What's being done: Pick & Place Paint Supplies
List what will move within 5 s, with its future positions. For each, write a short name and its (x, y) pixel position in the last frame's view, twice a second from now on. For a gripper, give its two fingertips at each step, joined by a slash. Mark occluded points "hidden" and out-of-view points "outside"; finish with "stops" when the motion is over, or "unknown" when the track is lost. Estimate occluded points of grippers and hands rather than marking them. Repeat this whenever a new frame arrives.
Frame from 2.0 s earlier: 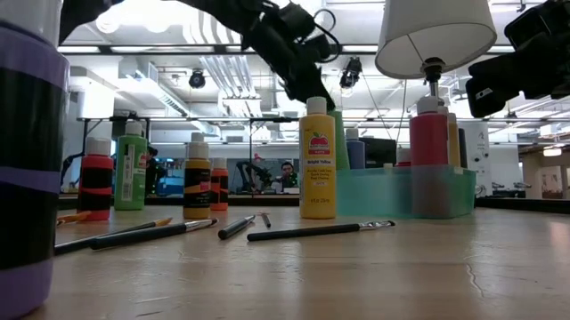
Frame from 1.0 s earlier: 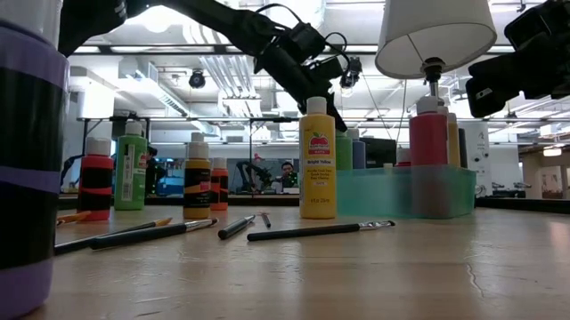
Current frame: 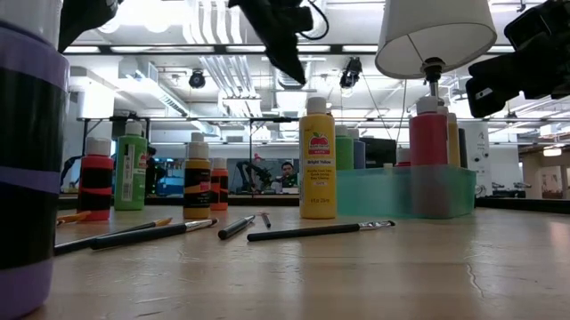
robot's left gripper: (299, 81)/(299, 78) (257, 51)/(258, 45) (211, 56)/(214, 50) (186, 79)/(190, 72) (189, 89)/(192, 82) (172, 101)/(175, 95) (176, 123)/(184, 116) (184, 138)/(193, 135) (193, 142)/(203, 139) stops

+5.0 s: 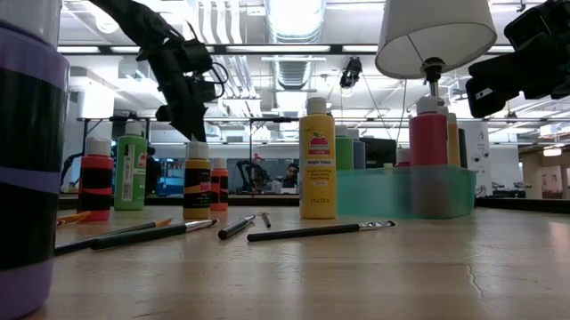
white paint bottle: (198, 172) (198, 172) (237, 110) (270, 73) (293, 74) (307, 97) (316, 123) hidden hidden hidden hidden
robot's left gripper: (197, 144)/(202, 142) (197, 143)/(202, 141) (228, 89)/(232, 85) (263, 35)/(263, 28) (286, 44)/(286, 37) (302, 71)/(302, 65) (313, 100)/(312, 97) (319, 122)/(319, 120) (321, 134)/(321, 131) (321, 133)/(321, 129) (312, 103)/(312, 97)

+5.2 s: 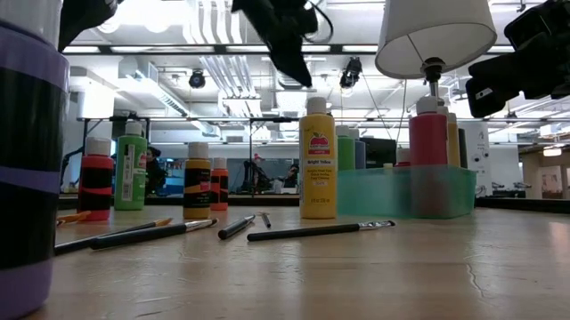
robot's left gripper: (305, 83)/(305, 78) (274, 32)/(276, 26) (232, 4)/outside (204, 3)/outside (215, 27)/(211, 12) (220, 80)/(221, 73) (219, 121)/(218, 117) (221, 142)/(218, 139) (222, 154)/(219, 152) (219, 164)/(216, 163) (219, 168)/(217, 167)

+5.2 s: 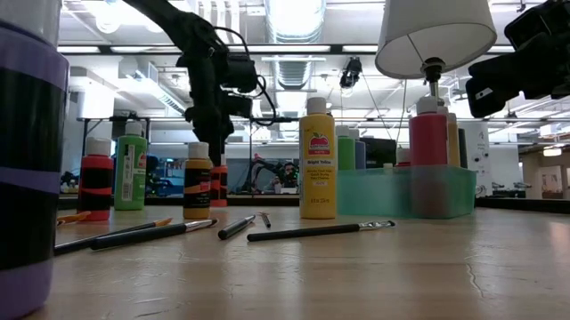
small orange paint bottle with black tape: (218, 181) (240, 128) (301, 44) (342, 41) (357, 87) (339, 61) (311, 24) (278, 28) (259, 39) (245, 59) (233, 111)
robot's left gripper: (219, 163)/(217, 163) (240, 110)/(239, 107) (292, 27)/(292, 23) (329, 27)/(329, 23) (350, 74)/(350, 73) (330, 51)/(329, 47) (297, 4)/outside (261, 2)/outside (255, 29)/(253, 17) (243, 38)/(236, 28) (233, 101)/(229, 96)
robot's right gripper: (471, 71)/(470, 71) (471, 71)/(470, 71) (471, 71)/(470, 71) (471, 71)/(470, 71) (471, 71)/(470, 71) (471, 71)/(470, 71) (454, 80)/(454, 80) (445, 36)/(444, 37) outside outside outside

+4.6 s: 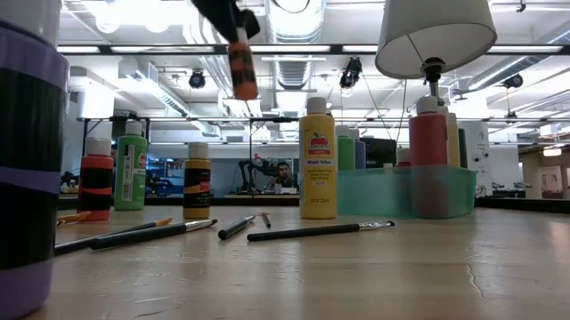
small orange paint bottle with black tape: (241, 66) (232, 122) (262, 89) (292, 57) (312, 52) (316, 51) (313, 49) (314, 45) (315, 44) (325, 38) (338, 1)
robot's left gripper: (240, 52)/(234, 43) (231, 105)/(228, 99) (262, 53)/(256, 45) (285, 36)/(282, 27) (303, 37)/(302, 29) (306, 35)/(305, 26) (304, 35)/(303, 26) (307, 31)/(305, 23) (308, 32)/(306, 23) (296, 22)/(294, 12) (318, 11)/outside
robot's right gripper: outside outside outside outside outside (326, 15)/(333, 33) (307, 32)/(316, 49) (303, 41)/(312, 50) (306, 43)/(311, 48) (316, 33)/(320, 39) outside

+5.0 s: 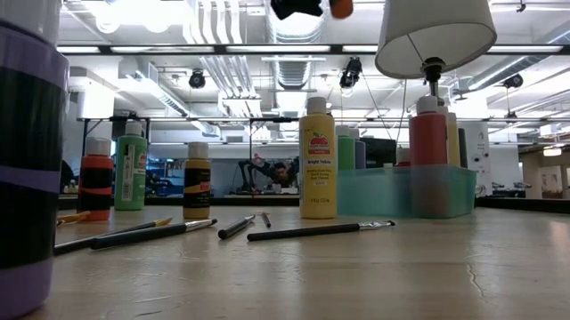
small orange paint bottle with black tape: (338, 1) hidden hidden hidden hidden hidden (324, 10) stops
robot's left gripper: (318, 11)/outside outside outside outside outside (341, 8)/outside (330, 26)/(328, 16) stops

